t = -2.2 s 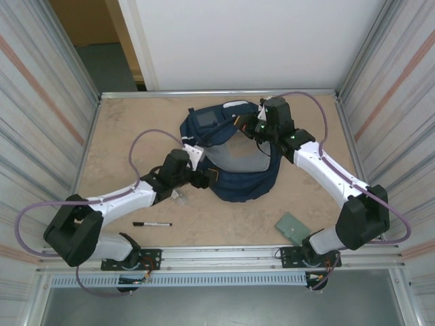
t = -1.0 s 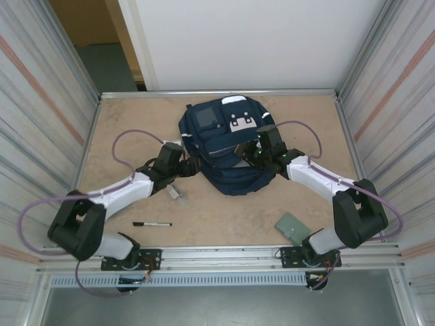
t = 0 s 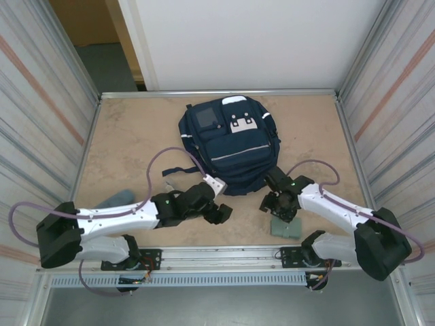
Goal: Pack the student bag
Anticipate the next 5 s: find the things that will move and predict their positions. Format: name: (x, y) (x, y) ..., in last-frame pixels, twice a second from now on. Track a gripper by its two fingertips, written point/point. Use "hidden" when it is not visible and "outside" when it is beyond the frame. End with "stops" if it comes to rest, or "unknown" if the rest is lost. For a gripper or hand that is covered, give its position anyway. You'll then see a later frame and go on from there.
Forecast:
green wallet: (286, 227) (272, 219) (265, 216) (261, 214) (254, 212) (251, 210) (244, 190) (243, 184) (252, 178) (279, 169) (285, 170)
robot's left gripper: (213, 198)/(229, 210) (209, 206)/(222, 218) (246, 209)/(258, 220) (245, 214)/(258, 220) (240, 215)/(251, 218) (244, 215)/(246, 215) (235, 194)/(235, 194) (234, 193)/(234, 193) (229, 187)/(235, 188) (223, 161)/(234, 169) (226, 161)/(233, 169)
robot's right gripper: (266, 210)/(280, 216) (244, 194)/(258, 200) (273, 212)/(281, 219) (265, 211)/(272, 215) (258, 209)/(265, 211) (255, 201)/(265, 203) (250, 184)/(262, 184) (238, 184)/(243, 185) (244, 173)/(246, 174) (275, 166)/(278, 168) (283, 169)/(286, 171)

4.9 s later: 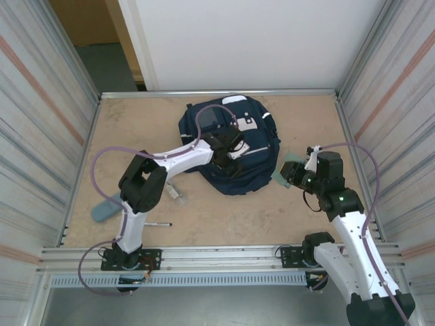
navy blue backpack: (230, 143) (233, 144) (235, 145) (233, 145) (227, 142) (225, 141) (225, 140) (224, 139) stops
green wallet: (288, 170) (273, 168) (258, 167) hidden hidden hidden hidden hidden hidden hidden hidden
robot's left gripper: (225, 161)/(235, 171) (230, 158)/(231, 158) (238, 135)/(238, 135) (241, 133)/(241, 133) (235, 124)/(235, 124) (231, 122)/(231, 122) (233, 121)/(233, 121) (229, 117)/(229, 117) (229, 119)/(230, 119) (229, 118)/(229, 118) (225, 122)/(229, 125)
robot's right gripper: (283, 167)/(287, 168) (275, 173)/(278, 175) (255, 162)/(257, 166) (237, 133)/(239, 136) (223, 117)/(227, 128) (225, 127)/(227, 130) (209, 120)/(212, 127) (222, 127)/(228, 137) (223, 129)/(225, 132) (215, 122)/(222, 134) (228, 134)/(238, 144)

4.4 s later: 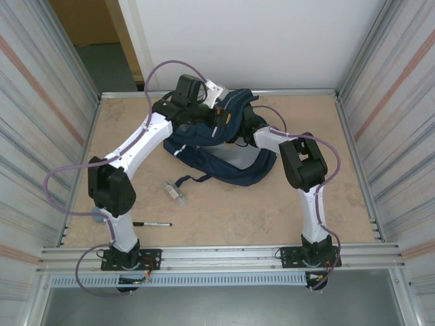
light blue glasses case: (113, 206) (113, 206) (113, 206) (113, 206) (113, 206) (113, 206) (118, 201) (135, 191) (188, 168) (194, 168) (218, 162)
robot's left gripper: (229, 118)/(230, 118) (227, 121)/(229, 122) (211, 141)/(217, 143) (134, 173)/(145, 166) (101, 222)/(113, 199) (100, 220)/(102, 196) (108, 220)/(110, 203) (123, 191)/(129, 178) (188, 164)/(200, 159) (191, 167)/(202, 159) (195, 161)/(208, 155)
robot's right gripper: (213, 120)/(219, 131) (225, 132)/(235, 142) (264, 148)/(277, 158) (270, 149)/(296, 153) (251, 157)/(275, 154) (251, 160)/(274, 155) (240, 164)/(263, 158) (231, 164)/(253, 159) (208, 174)/(224, 171) (194, 181)/(202, 181) (215, 166)/(220, 167)

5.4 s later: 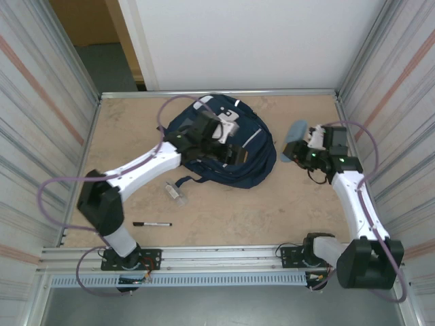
navy blue backpack: (220, 141) (220, 141) (227, 150) (234, 159) (233, 158) (230, 156) (228, 153) stops
light blue glasses case: (294, 141) (303, 155) (275, 155) (246, 155) hidden hidden hidden hidden hidden hidden hidden
robot's left gripper: (230, 152)/(244, 157) (239, 154)/(250, 163) (242, 149)/(243, 149) (237, 130)/(237, 130) (238, 129)/(239, 129) (238, 129)/(239, 130) (239, 128)/(239, 129) (239, 130)/(240, 130) (233, 139)/(240, 140) (194, 166)/(207, 165) (192, 171)/(205, 168)
robot's right gripper: (284, 150)/(289, 153) (293, 162)/(297, 166) (275, 170)/(279, 174) (241, 158)/(246, 162) (230, 149)/(240, 159) (241, 150)/(249, 157) (220, 148)/(224, 151) (233, 147)/(240, 157) (288, 156)/(298, 166) (246, 177)/(260, 178) (231, 179)/(245, 179)

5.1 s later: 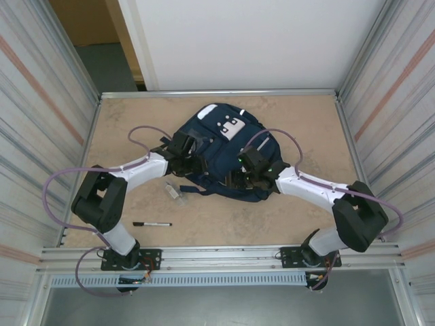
navy blue backpack: (226, 152) (228, 148) (231, 150) (234, 152) (235, 152) (235, 153) (234, 151) (239, 155) (248, 160) (245, 163) (238, 164)
robot's left gripper: (193, 170)/(202, 167) (203, 160)/(203, 160) (210, 164)/(210, 164) (214, 170)/(215, 170) (214, 171)/(214, 171) (215, 172)/(215, 172) (208, 167)/(208, 167) (188, 154)/(190, 153) (215, 180)/(226, 175) (212, 181)/(227, 176) (201, 180)/(216, 175)
robot's right gripper: (230, 180)/(244, 180) (233, 171)/(246, 170) (225, 172)/(239, 162) (217, 181)/(223, 165) (220, 173)/(220, 171) (229, 169)/(229, 168) (252, 172)/(252, 172) (273, 175)/(273, 175) (263, 166)/(263, 166) (259, 167)/(260, 167) (250, 164)/(250, 164)

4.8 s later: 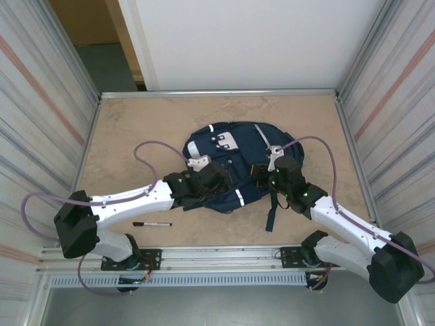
navy blue backpack: (241, 165) (234, 162) (228, 162) (226, 161) (226, 160) (220, 155) (222, 152) (227, 151) stops
robot's left gripper: (211, 187)/(227, 182) (204, 186)/(219, 180) (195, 182)/(209, 172) (187, 187)/(201, 175) (188, 172)/(189, 172) (178, 163)/(178, 163) (190, 141)/(191, 141) (177, 157)/(189, 146) (197, 174)/(208, 164) (200, 171)/(209, 162) (199, 164)/(211, 154)
robot's right gripper: (253, 166)/(254, 166) (243, 164)/(243, 164) (230, 169)/(231, 169) (227, 172)/(227, 172) (228, 173)/(228, 173) (246, 176)/(246, 176) (261, 169)/(261, 169) (238, 170)/(238, 170) (222, 173)/(222, 173) (218, 175)/(218, 175) (214, 175)/(214, 175)

